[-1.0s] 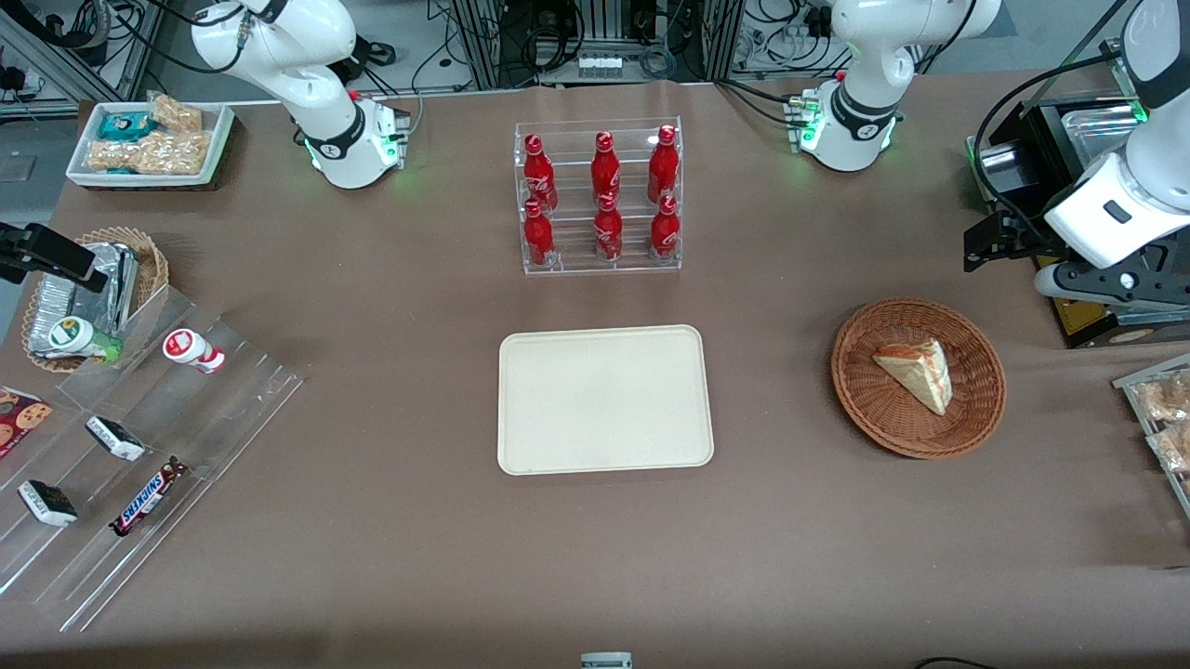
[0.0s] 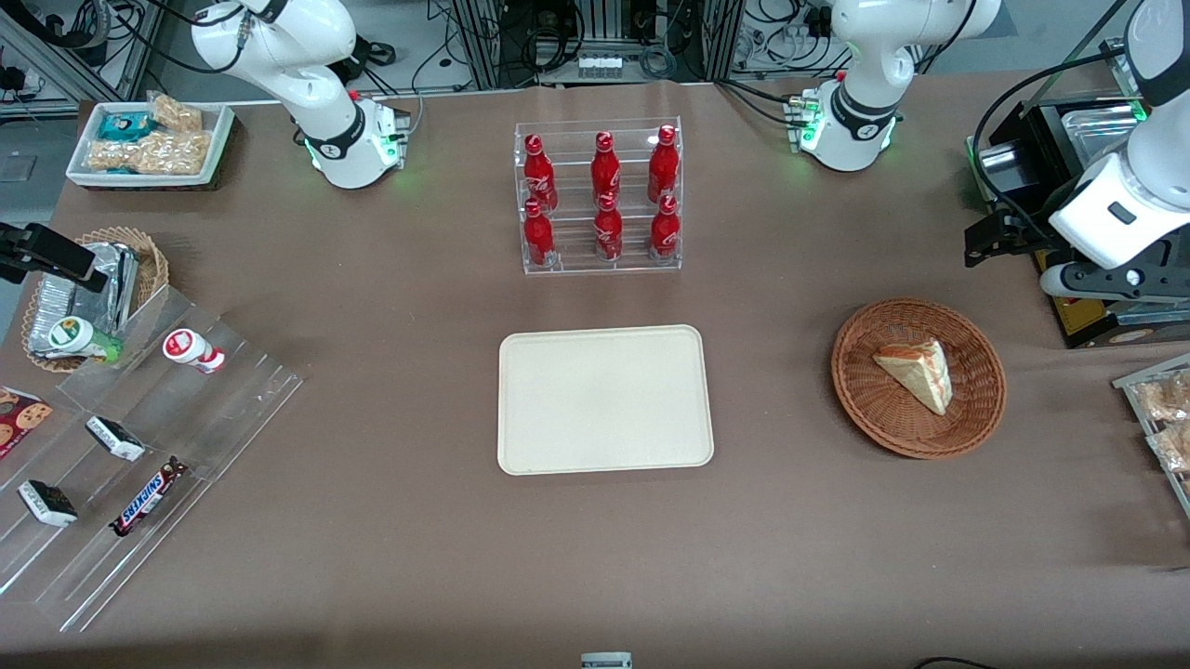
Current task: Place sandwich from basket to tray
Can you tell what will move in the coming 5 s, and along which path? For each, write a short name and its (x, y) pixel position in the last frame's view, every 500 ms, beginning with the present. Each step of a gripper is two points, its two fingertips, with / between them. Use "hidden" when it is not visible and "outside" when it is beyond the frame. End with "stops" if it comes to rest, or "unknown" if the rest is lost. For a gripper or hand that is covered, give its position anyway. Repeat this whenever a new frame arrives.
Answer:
triangular sandwich: (919, 372) (919, 372) (919, 372) (919, 372) (918, 372) (914, 377) (877, 401) (728, 410) (622, 404) (593, 395) (596, 395)
gripper: (969, 261)/(1044, 265) (947, 290)/(1013, 289) (914, 325)/(972, 322) (910, 355)/(956, 331) (924, 381)/(954, 344) (921, 375)/(929, 359) (887, 391)/(892, 384) (724, 391)/(731, 387) (608, 383)/(615, 382) (594, 379)/(601, 378) (591, 380)/(613, 375)

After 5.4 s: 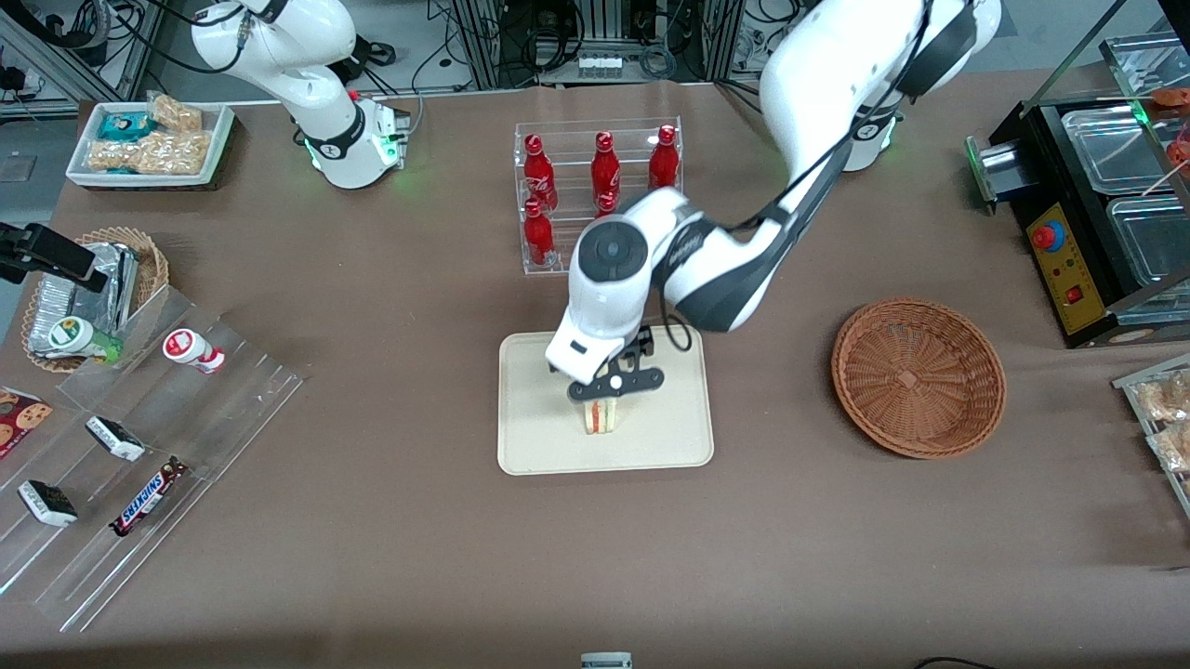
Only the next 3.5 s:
gripper: (573, 372)/(628, 362) (674, 376)/(731, 357) (777, 375)/(835, 351) (863, 343)/(927, 327) (942, 304)/(1014, 305) (976, 291)/(1055, 301) (966, 291)/(1042, 301) (959, 290)/(1033, 301)

